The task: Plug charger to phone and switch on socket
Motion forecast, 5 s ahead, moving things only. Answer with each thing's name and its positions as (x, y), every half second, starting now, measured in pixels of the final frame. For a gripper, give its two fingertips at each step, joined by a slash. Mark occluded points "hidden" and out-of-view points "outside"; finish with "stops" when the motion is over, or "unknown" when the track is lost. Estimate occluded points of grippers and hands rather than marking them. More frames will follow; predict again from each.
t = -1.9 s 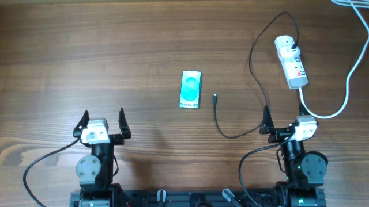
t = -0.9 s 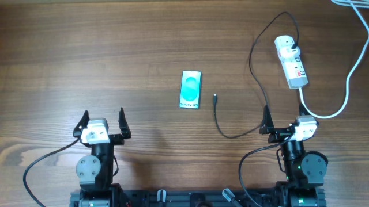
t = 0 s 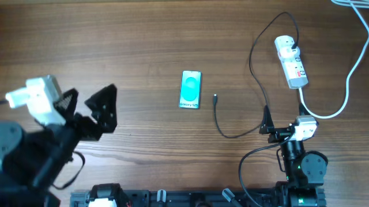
robot's left gripper: (79, 88)/(114, 85) (164, 74)/(195, 74) (173, 80)/(200, 79) (180, 86)/(206, 87) (178, 85)/(204, 85) (179, 88)/(204, 90) (179, 89)/(201, 90) (178, 91)/(203, 93) (182, 92)/(206, 94) (183, 90)/(203, 91) (183, 90)/(202, 91)

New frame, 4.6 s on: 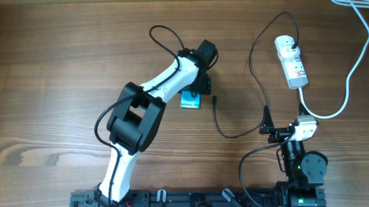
blue-screen Galaxy phone: (191, 90) (191, 90) (190, 91) (187, 95) (187, 95) (187, 95) (188, 95) (188, 96) (187, 97) (187, 97) (190, 97)
robot's left gripper: (182, 90)/(204, 92) (183, 90)/(202, 91) (181, 92)/(199, 94) (177, 94)/(199, 97) (176, 96)/(201, 98) (178, 93)/(203, 95) (180, 95)/(200, 97) (178, 97)/(197, 98) (175, 97)/(200, 100) (180, 97)/(197, 99) (183, 99)/(201, 101)

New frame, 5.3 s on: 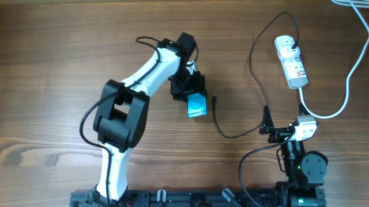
blue-screen Galaxy phone: (195, 97) (194, 71) (192, 60) (189, 58) hidden hidden hidden hidden hidden (186, 56) (186, 54)
robot's left gripper: (190, 101)/(207, 98) (198, 74)/(203, 59) (189, 66)/(190, 47) (188, 67)/(190, 47) (188, 67)/(190, 47) (188, 68)/(190, 48) (188, 67)/(190, 47) (188, 68)/(190, 47) (185, 66)/(185, 43) (187, 67)/(188, 46) (187, 63)/(188, 49)
robot's right gripper: (267, 106)/(299, 104) (267, 106)/(299, 104) (274, 112)/(293, 98) (241, 61)/(255, 54) (175, 73)/(207, 70) (180, 61)/(200, 60) (185, 58)/(195, 58) (189, 58)/(190, 58) (200, 59)/(200, 60) (195, 57)/(195, 58) (193, 56)/(193, 57)

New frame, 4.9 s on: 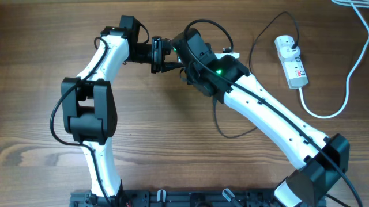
blue-screen Galaxy phone: (186, 55) (186, 54) (186, 53) (164, 58) (145, 62) (146, 60) (148, 58) (170, 46) (195, 35) stops
black charger cable plug: (215, 99) (215, 99) (215, 99) (215, 99) hidden hidden hidden hidden (202, 72) (200, 72) (198, 71)
robot's left gripper: (187, 63)/(188, 49) (187, 60)/(188, 53) (187, 55)/(187, 55) (176, 61)/(176, 60) (136, 70)/(136, 70) (136, 71)/(136, 71) (143, 65)/(143, 65) (197, 40)/(197, 39) (197, 40)/(197, 40) (197, 40)/(198, 40) (197, 43)/(197, 43)
robot's right gripper: (193, 56)/(193, 57) (191, 57)/(191, 58) (189, 47)/(194, 59) (230, 68)/(261, 75) (210, 108)/(226, 108) (213, 105)/(218, 106) (209, 108)/(210, 108) (195, 99)/(195, 99) (203, 82)/(203, 82) (199, 81)/(199, 81) (198, 80)/(198, 80)

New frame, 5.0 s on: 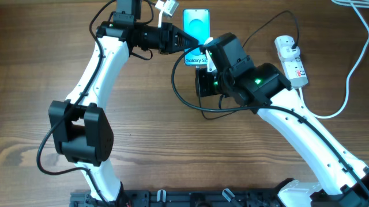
blue-screen Galaxy phone: (197, 37) (197, 37) (197, 37) (197, 37) (197, 37) (197, 36) (194, 35) (189, 33) (194, 42) (196, 69) (193, 79)
black charger cable plug: (198, 71) (198, 71) (198, 71) (197, 71) (196, 71) (196, 70) (195, 68) (192, 66) (195, 74) (195, 96) (190, 103)
robot's left gripper: (197, 43)/(197, 43) (197, 43)/(197, 43) (197, 43)/(197, 43) (197, 43)/(197, 43) (197, 43)/(197, 43) (197, 43)/(197, 43) (195, 41)/(195, 41) (190, 40)/(191, 40) (197, 47)/(197, 47) (198, 77)/(198, 77) (193, 83)/(194, 83)
robot's right gripper: (198, 80)/(198, 80) (198, 80)/(198, 80) (198, 80)/(198, 80) (198, 80)/(198, 80) (198, 80)/(198, 80) (198, 79)/(199, 78) (196, 75)/(196, 75) (192, 71)/(193, 71) (190, 50)/(208, 47) (282, 52)/(315, 66) (282, 52)/(315, 66)

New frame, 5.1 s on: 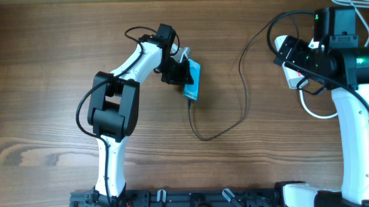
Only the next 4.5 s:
black charger cable plug: (189, 103) (193, 104) (196, 105) stops
robot's left gripper: (191, 83)/(193, 83) (179, 88)/(189, 87) (150, 53)/(178, 54) stops
robot's right gripper: (282, 54)/(315, 68) (278, 55)/(310, 69) (335, 56)/(356, 77) (307, 57)/(325, 76) (300, 59)/(319, 77) (299, 60)/(318, 78) (296, 61)/(314, 79) (316, 45)/(344, 67) (280, 72)/(311, 87) (267, 75)/(296, 79)

